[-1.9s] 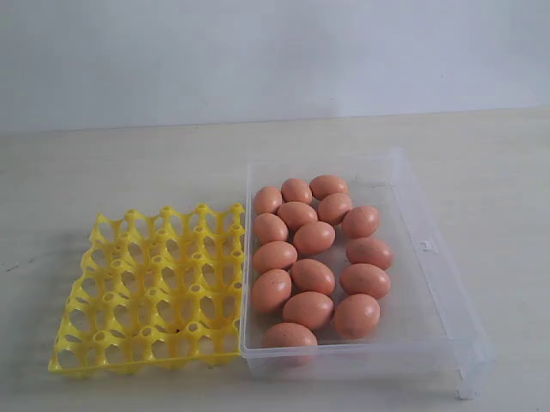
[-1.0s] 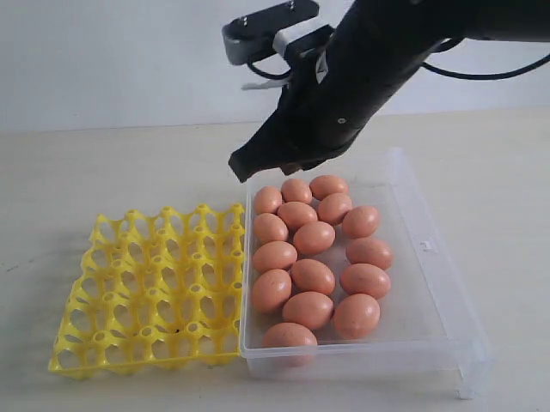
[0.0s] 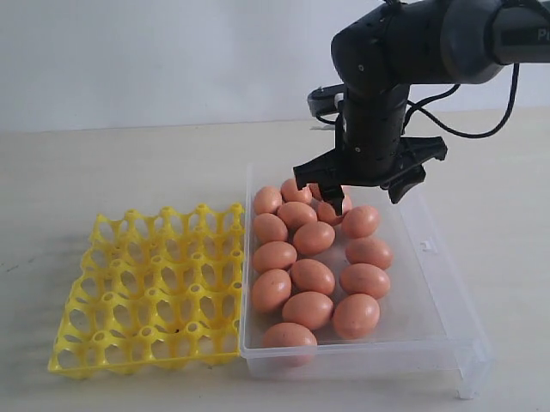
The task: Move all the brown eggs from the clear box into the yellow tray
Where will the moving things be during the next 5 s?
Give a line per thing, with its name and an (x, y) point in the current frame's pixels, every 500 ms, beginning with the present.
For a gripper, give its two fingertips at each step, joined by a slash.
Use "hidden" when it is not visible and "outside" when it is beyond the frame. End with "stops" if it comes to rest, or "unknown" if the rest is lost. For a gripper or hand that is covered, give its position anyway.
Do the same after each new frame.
brown egg: (360, 221) (360, 221) hidden hidden hidden (97, 173) (97, 199) hidden (110, 222) stops
robot's right gripper: (335, 209)/(389, 199) (339, 223)/(389, 212) (342, 234)/(378, 225) (360, 213)/(395, 200) (165, 145)/(195, 120) (88, 200)/(117, 172) (90, 223)/(120, 199) (88, 230)/(124, 197) (262, 173)/(293, 143) (370, 228)/(403, 201) (352, 251)/(378, 222)

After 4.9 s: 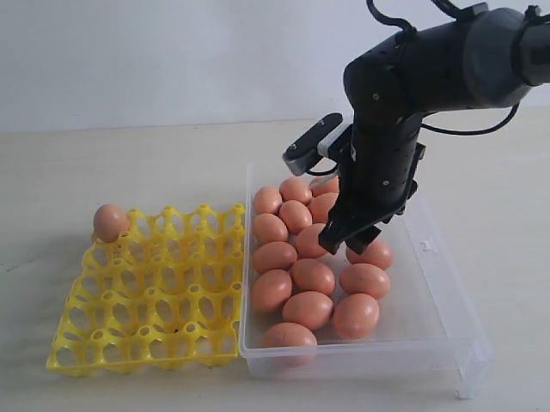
brown egg: (369, 254) (370, 261) (258, 213) (147, 165) (139, 185) (137, 200) (141, 210) (146, 220) stops
brown egg: (364, 281) (367, 297) (357, 287) (348, 277) (348, 277) (348, 277) (348, 277) (348, 277) (353, 276) (323, 237) (190, 94)
brown egg: (356, 316) (357, 336) (354, 331) (352, 326) stops
robot's right gripper: (352, 246)/(379, 217) (355, 273)/(378, 245) (303, 182)/(330, 156) (132, 181)/(167, 166) (129, 206)/(162, 191) (120, 215)/(159, 198) (189, 172)/(215, 155) (327, 276)/(363, 253) (328, 273)/(368, 255) (328, 263)/(362, 248) (139, 121)/(178, 103)

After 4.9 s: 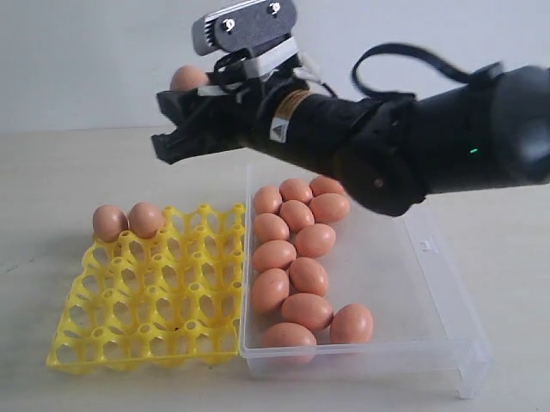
brown egg: (190, 85) (188, 129) (186, 173) (185, 217) stops
brown egg: (352, 326) (352, 326) (352, 326) (352, 326) (352, 326) (356, 326) (362, 325) hidden (218, 178) (214, 195) (223, 215)
robot's right gripper: (158, 102)/(198, 84) (143, 189)/(175, 171) (150, 203)/(184, 184) (203, 181)/(220, 170) (331, 251)/(342, 243) (332, 300)/(381, 292) (335, 325)/(375, 318) (244, 162)/(282, 150) (190, 179)/(222, 164) (195, 205)/(225, 189) (197, 198)/(235, 177)

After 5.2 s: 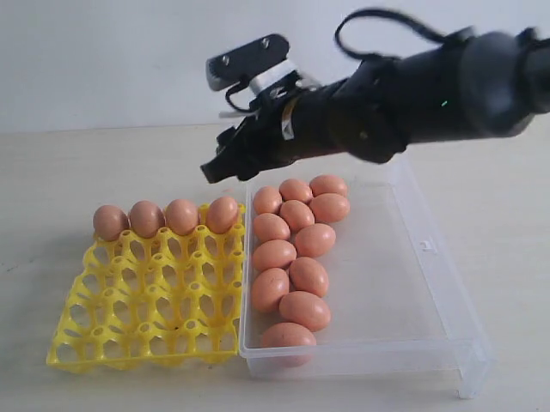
brown egg: (308, 277) (308, 277) (308, 278) (278, 244) (227, 186) (166, 154) (105, 204) hidden (105, 244) stops
brown egg: (305, 311) (305, 311) (305, 311) (308, 312) (313, 315) (315, 317) stops
robot's right gripper: (218, 158)/(255, 137) (310, 238)/(352, 216) (295, 280)/(334, 260) (289, 288)/(322, 271) (251, 162)/(289, 148) (143, 168)/(181, 150) (75, 218)/(112, 197) (87, 247)/(127, 223) (110, 166)/(154, 135) (305, 276)/(347, 245) (295, 302)/(336, 275)

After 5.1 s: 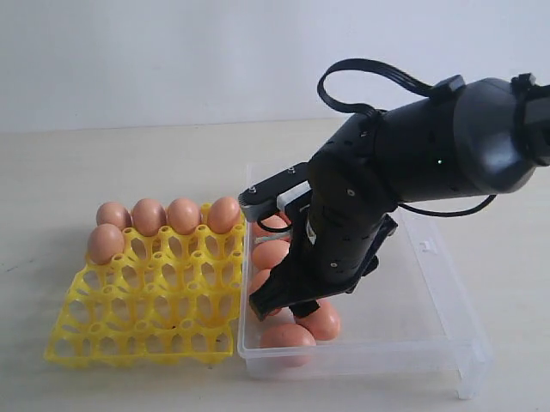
brown egg: (316, 318) (321, 329) hidden hidden hidden hidden (143, 244) stops
robot's right gripper: (292, 307)/(333, 280) (289, 329)/(320, 306) (263, 219)/(296, 199) (124, 144)/(161, 125) (97, 195)/(129, 173) (100, 211)/(132, 189) (110, 203)/(151, 175) (262, 249)/(302, 216) (286, 270)/(322, 237) (310, 268)/(320, 223) (305, 269)/(312, 226)

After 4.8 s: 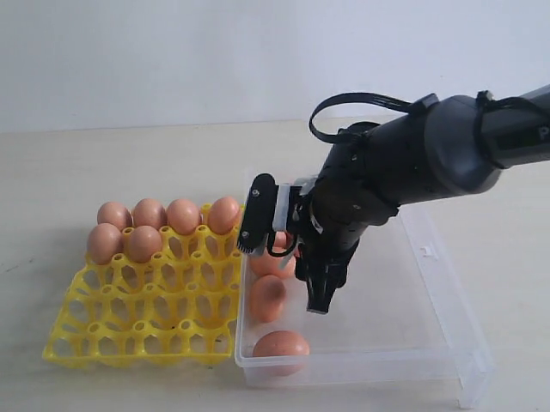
brown egg: hidden hidden hidden hidden (159, 211) hidden (181, 241) stops
brown egg: hidden hidden (324, 219) hidden hidden hidden (324, 219) (324, 219) (324, 219) (326, 221) (323, 207)
brown egg: (266, 299) (266, 299) (266, 299) (266, 299) (266, 299) (266, 299) (266, 299) (266, 299) (266, 299) (271, 305) (275, 312)
brown egg: (273, 263) (273, 264) (273, 263) (273, 263) (273, 263) (273, 263) (273, 263) (273, 263) (273, 263) (273, 271) (271, 276)
robot's right gripper: (312, 276)/(319, 232) (306, 266)/(312, 229) (226, 175)/(256, 145) (142, 226)/(178, 203) (140, 215)/(176, 196) (154, 226)/(190, 211) (163, 201)/(212, 178) (283, 238)/(318, 199) (305, 206)/(352, 200) (302, 206)/(345, 201) (307, 221)/(341, 215)

